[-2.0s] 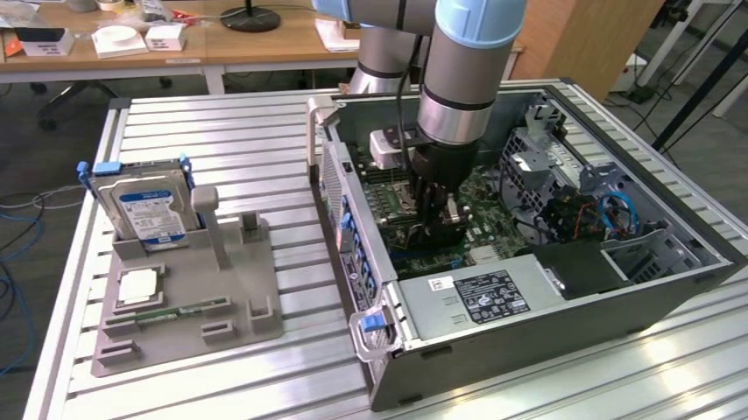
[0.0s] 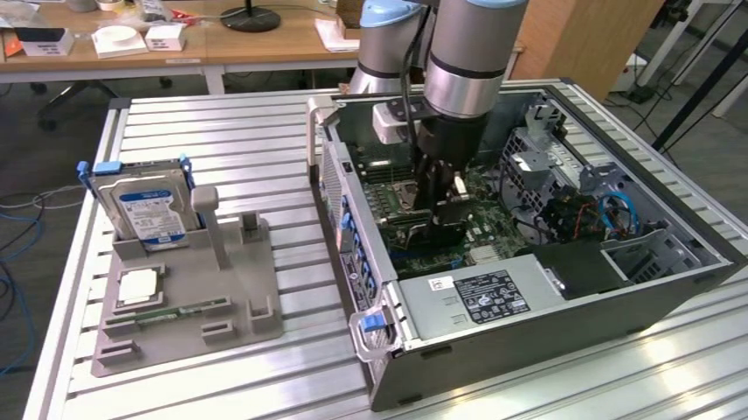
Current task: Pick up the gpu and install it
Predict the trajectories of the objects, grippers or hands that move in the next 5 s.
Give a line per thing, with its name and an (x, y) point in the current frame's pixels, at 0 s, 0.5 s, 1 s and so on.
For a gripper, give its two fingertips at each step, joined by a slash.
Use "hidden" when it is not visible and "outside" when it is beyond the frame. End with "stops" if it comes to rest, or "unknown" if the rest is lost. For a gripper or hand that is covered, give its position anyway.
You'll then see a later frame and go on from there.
gripper: (421, 210)/(432, 232) (423, 214)/(430, 229) (424, 217)/(428, 225) (426, 220)/(426, 221) (427, 219)/(427, 219) (427, 219)/(427, 219) (426, 219)/(426, 220) (423, 222)/(423, 222) (421, 226)/(422, 226) stops

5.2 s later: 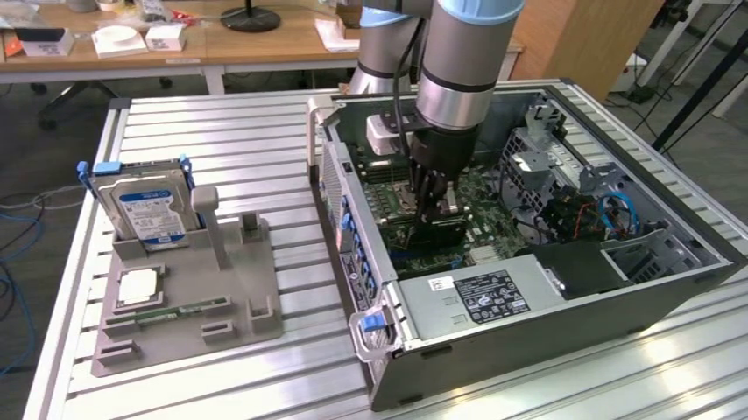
gripper: (420, 230)/(420, 230) (421, 225)/(421, 226) (422, 217)/(422, 218) (415, 217)/(415, 217) (408, 218)/(408, 218) (399, 219)/(399, 219) (392, 220)/(392, 220) (389, 218)/(389, 219) (388, 216)/(388, 216) (384, 217)/(384, 217) (381, 217)/(381, 217)

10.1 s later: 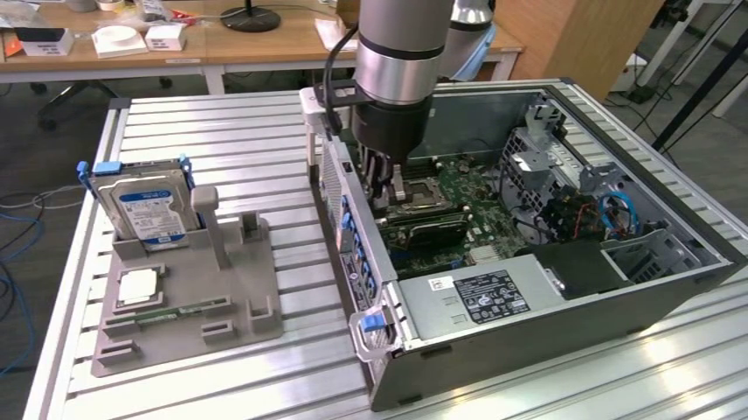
gripper: (374, 217)/(375, 218) (374, 218)/(374, 218) (374, 217)/(374, 217) (373, 215)/(374, 216) (372, 216)/(372, 216) (372, 218)/(372, 218) (371, 220)/(372, 220) (374, 219)/(374, 219) (386, 217)/(386, 217) (397, 215)/(397, 215) (407, 213)/(407, 214)

